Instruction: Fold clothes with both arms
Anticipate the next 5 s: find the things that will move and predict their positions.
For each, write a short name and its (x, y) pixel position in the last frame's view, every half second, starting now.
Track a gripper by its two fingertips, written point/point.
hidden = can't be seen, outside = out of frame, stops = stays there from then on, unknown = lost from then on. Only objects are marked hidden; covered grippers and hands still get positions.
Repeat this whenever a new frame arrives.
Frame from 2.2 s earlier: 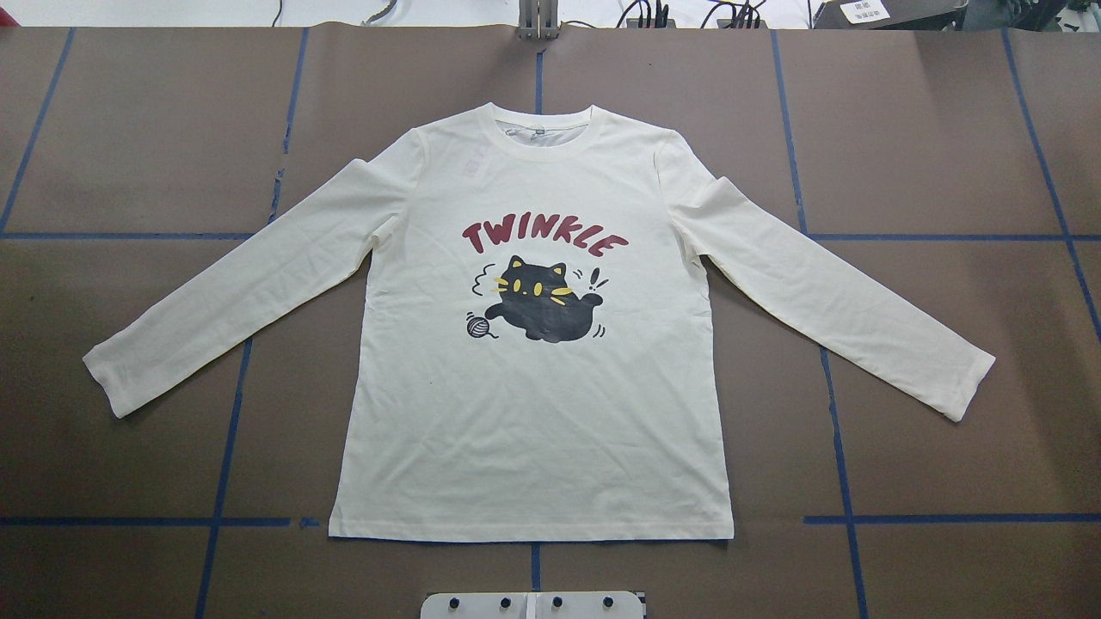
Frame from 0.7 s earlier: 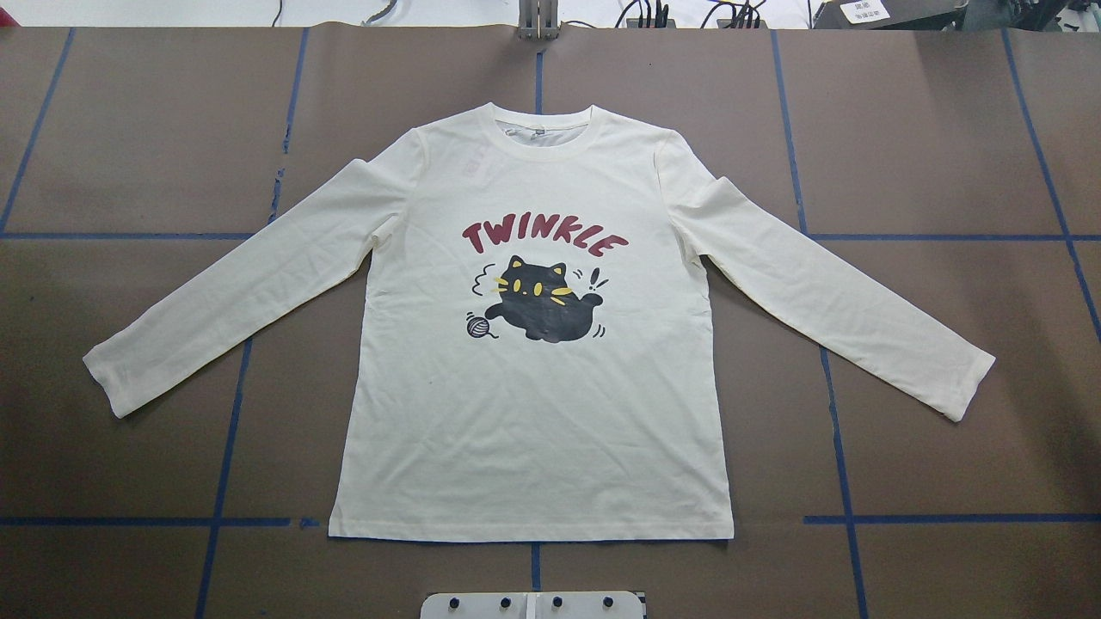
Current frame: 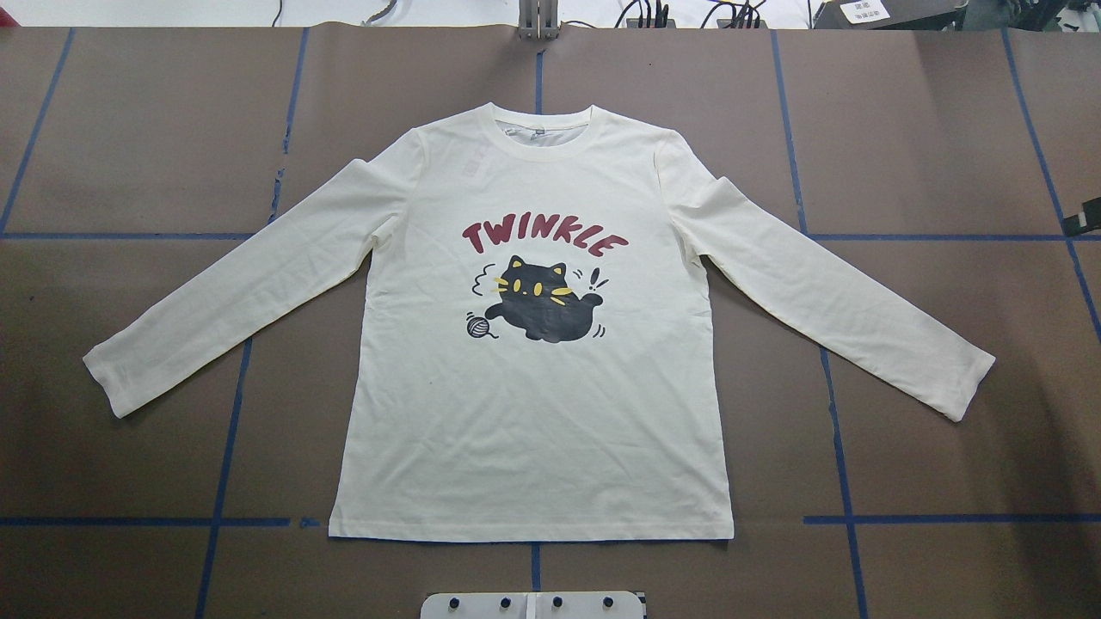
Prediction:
white long-sleeve cat shirt: (537, 323) (537, 323) (537, 323) (537, 323) (537, 323) (537, 323) (537, 323) (535, 323) (528, 320) (518, 319) (507, 322)
robot's right gripper: (1070, 231)/outside (961, 305)/(1007, 309) (961, 342)/(1001, 343) (961, 351)/(1001, 352) (964, 354)/(1000, 355) (971, 352)/(979, 353) (961, 341)/(961, 341) (934, 293)/(934, 293) (846, 179)/(846, 179) (725, 48)/(726, 48) (523, 93)/(523, 93)

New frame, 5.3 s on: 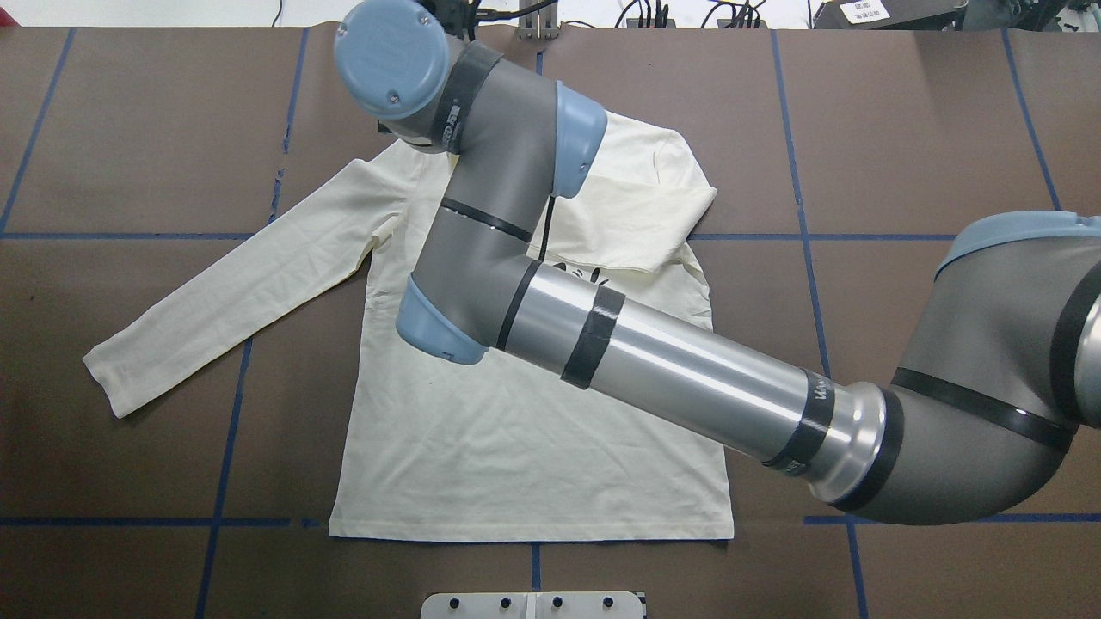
robot's left gripper: outside outside outside outside (9, 186)/(45, 232) (73, 273)/(114, 319) (99, 323)/(136, 372) (114, 360)/(146, 410) (111, 374)/(140, 421) (131, 376)/(134, 381) (154, 311)/(155, 313)
robot's right gripper: (447, 140)/(447, 140) (394, 157)/(397, 157) (371, 125)/(433, 135) (501, 62)/(573, 73) (737, 64)/(808, 64) (891, 118)/(961, 111) (936, 147)/(1008, 141) (949, 153)/(1021, 147) (957, 159)/(1030, 153) stops

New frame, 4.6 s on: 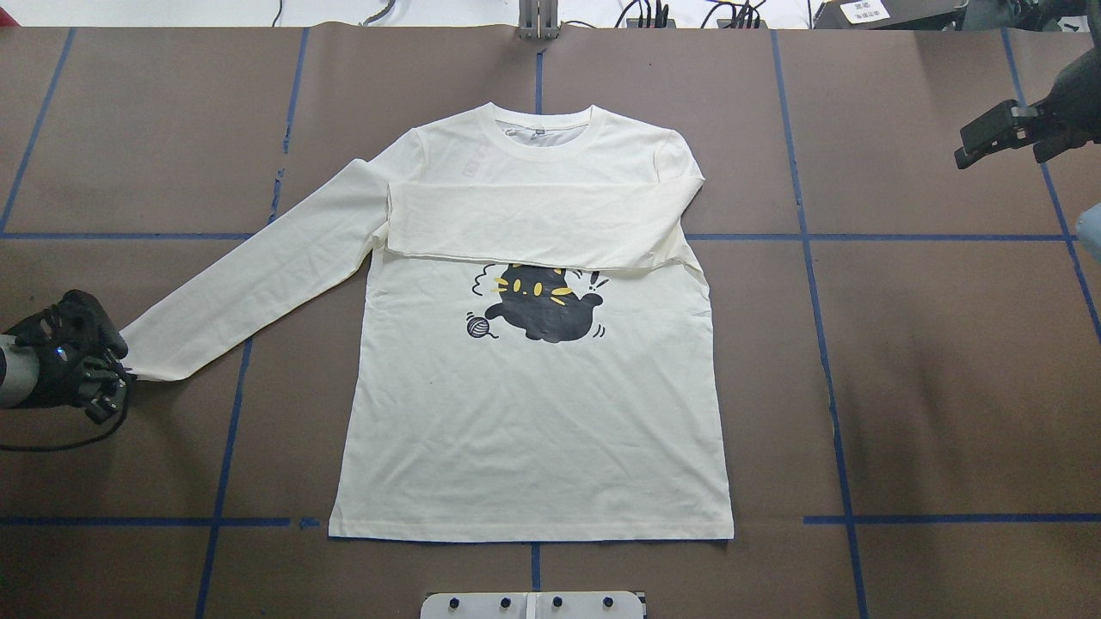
white long-sleeve cat shirt: (501, 327) (507, 325) (520, 323) (530, 325) stops
robot's left gripper: (137, 366)/(138, 367) (169, 270)/(170, 272) (267, 142)/(268, 143) (417, 55)/(418, 56) (552, 93)/(554, 93) (612, 152)/(613, 152) (641, 157)/(680, 170) (567, 120)/(629, 149) (465, 154)/(522, 188) (349, 237)/(411, 262) (334, 378)/(390, 386)
robot's right gripper: (961, 163)/(1034, 157) (962, 166)/(1035, 160) (962, 166)/(1035, 160) (963, 164)/(1037, 159) (970, 160)/(1044, 156) (971, 160)/(1045, 156) (964, 156)/(1038, 151) (919, 156)/(991, 150) (857, 203)/(926, 209) (773, 321)/(842, 339) (738, 427)/(803, 450)

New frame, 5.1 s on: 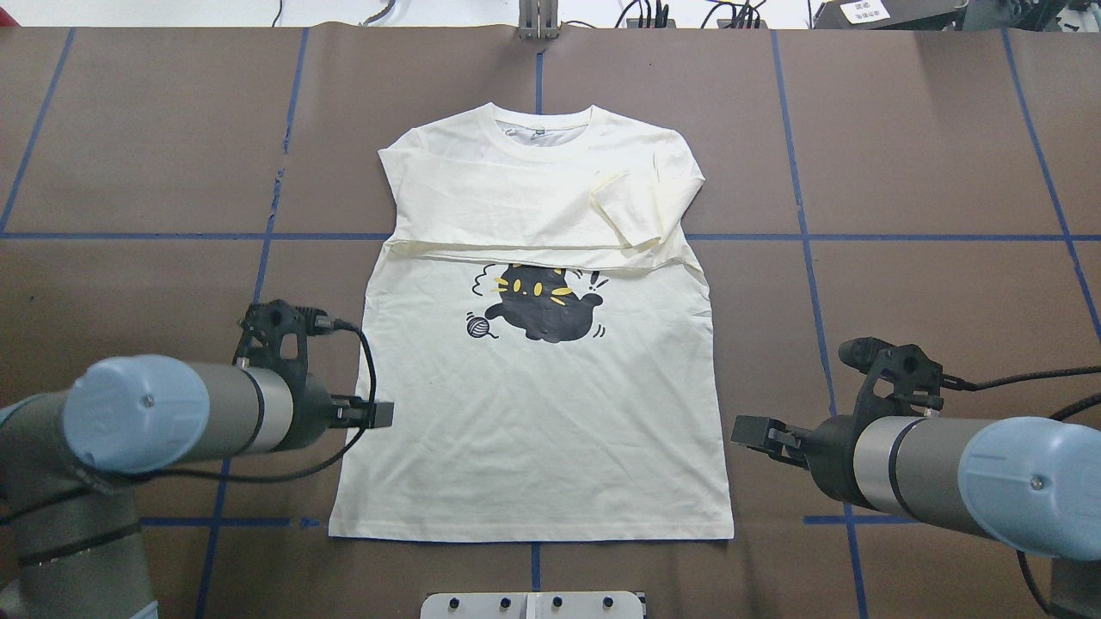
robot's left gripper: (336, 395)/(389, 402) (326, 497)/(371, 499) (324, 535)/(365, 536) (328, 539)/(365, 539) (326, 538)/(363, 535) (327, 537)/(364, 532) (327, 531)/(362, 525) (339, 521)/(351, 518) (345, 520)/(347, 519) (351, 511)/(353, 511) (361, 497)/(363, 496)
robot's right gripper: (738, 433)/(803, 456) (736, 450)/(804, 474) (736, 450)/(804, 474) (736, 449)/(803, 473) (735, 448)/(803, 473) (736, 448)/(804, 472) (736, 447)/(804, 472) (736, 447)/(804, 472) (739, 447)/(807, 472) (746, 451)/(802, 475) (728, 479)/(769, 499)

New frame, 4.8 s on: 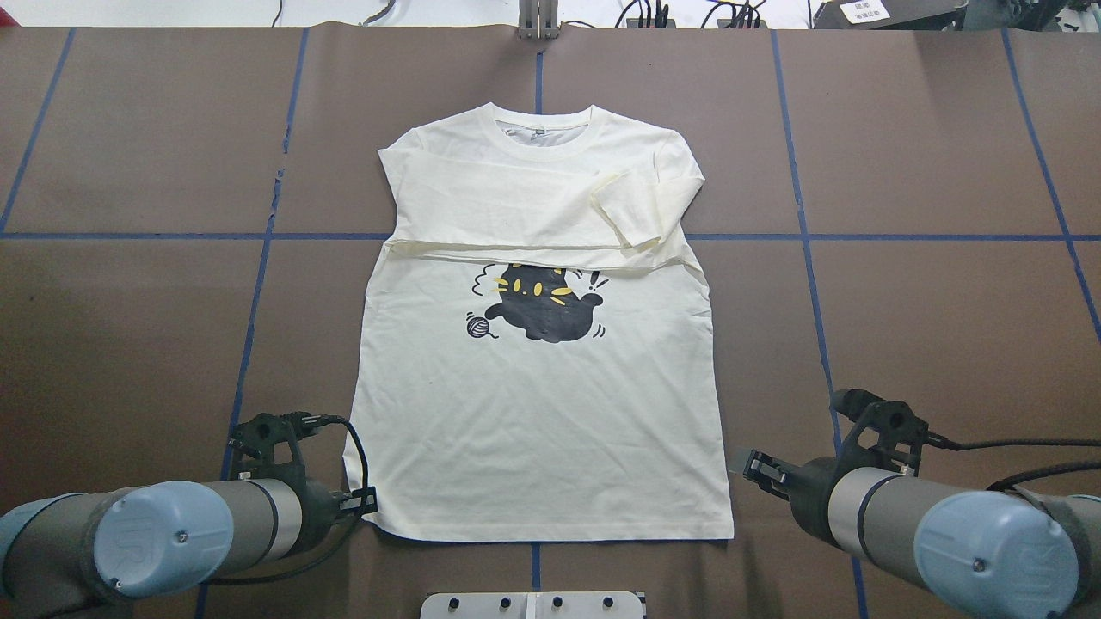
white long-sleeve cat shirt: (538, 330) (538, 330) (538, 330) (538, 330) (541, 332) (550, 368) (560, 380) (563, 321) (565, 288) stops
robot's left gripper: (358, 503)/(360, 502) (362, 492)/(364, 492) (363, 488)/(365, 488) (362, 487)/(364, 487) (363, 487)/(365, 487) (330, 520)/(332, 520) (308, 492)/(311, 492) (348, 277)/(351, 277) (388, 177)/(390, 177) (393, 166)/(395, 166) (406, 193)/(408, 193)
robot's right gripper: (736, 463)/(782, 485) (727, 502)/(760, 518) (720, 516)/(753, 530) (705, 519)/(732, 530) (720, 519)/(722, 520) (765, 539)/(767, 540) (812, 496)/(815, 497) (793, 312)/(795, 314) (767, 215)/(769, 216) (733, 190)/(734, 191) (731, 191)/(733, 192)

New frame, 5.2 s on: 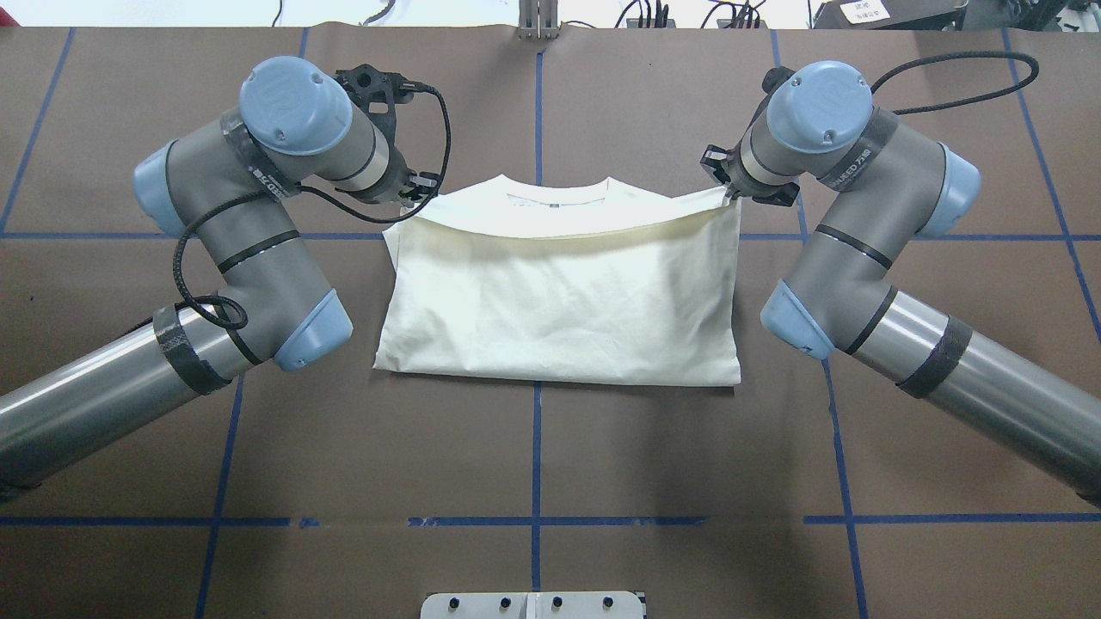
white long-sleeve cat shirt: (561, 285) (561, 285) (561, 285) (560, 285) (560, 284) (547, 275) (512, 248) (484, 220) (476, 208) stops
robot's left gripper: (407, 206)/(415, 206) (365, 215)/(415, 228) (343, 289)/(396, 304) (371, 339)/(411, 348) (388, 347)/(395, 348) (367, 307)/(368, 307) (340, 178)/(341, 179) (368, 77)/(370, 77) (314, 49)/(352, 63) (288, 57)/(342, 79) (284, 65)/(338, 86)
robot's right gripper: (731, 195)/(734, 197) (704, 176)/(752, 194) (700, 174)/(760, 195) (699, 173)/(760, 194) (700, 173)/(760, 195) (700, 173)/(760, 194) (699, 170)/(759, 192) (697, 164)/(758, 186) (655, 170)/(714, 194) (604, 190)/(639, 204) (581, 215)/(612, 226)

